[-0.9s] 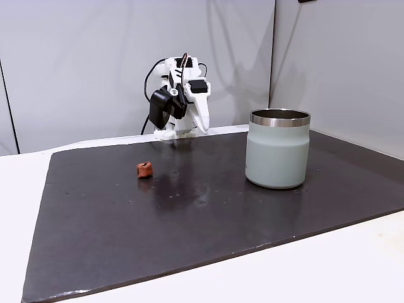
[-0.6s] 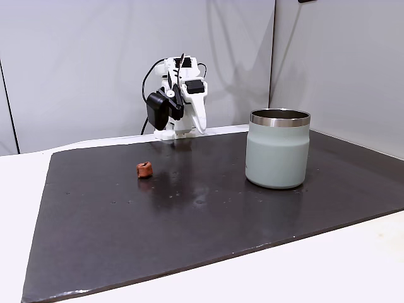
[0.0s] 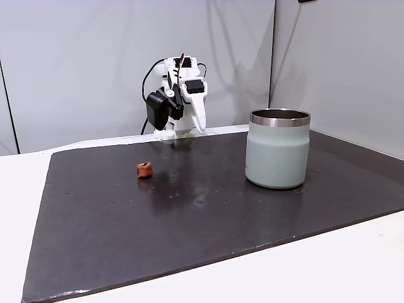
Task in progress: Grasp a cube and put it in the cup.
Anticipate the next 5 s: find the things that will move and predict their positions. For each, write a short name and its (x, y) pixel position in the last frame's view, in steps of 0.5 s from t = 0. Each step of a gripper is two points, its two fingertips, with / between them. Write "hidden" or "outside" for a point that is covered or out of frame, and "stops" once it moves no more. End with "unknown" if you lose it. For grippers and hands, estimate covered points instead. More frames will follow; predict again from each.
white robot gripper: (203, 130)/(202, 133) (197, 110)/(196, 113) (182, 93)/(181, 95) (169, 91)/(168, 92) (154, 101)/(155, 100) (142, 108)/(146, 106) (137, 121)/(143, 117) (135, 139)/(144, 133) (134, 158)/(145, 149) (139, 170)/(148, 159) (140, 179)/(148, 166)

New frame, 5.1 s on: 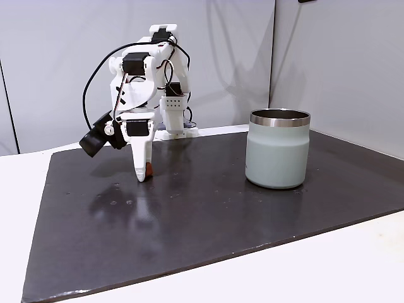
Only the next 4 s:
small red-brown cube: (145, 170) (145, 167) (147, 141) (155, 79) (187, 57) (239, 55) (258, 68) (277, 80) hidden
white robot gripper: (141, 181)/(148, 168) (144, 175)/(148, 167) (146, 150)/(149, 143) (156, 82)/(157, 82) (191, 57)/(185, 59) (247, 53)/(231, 57) (268, 66)/(251, 73) (289, 79)/(271, 88) (300, 79)/(276, 92)

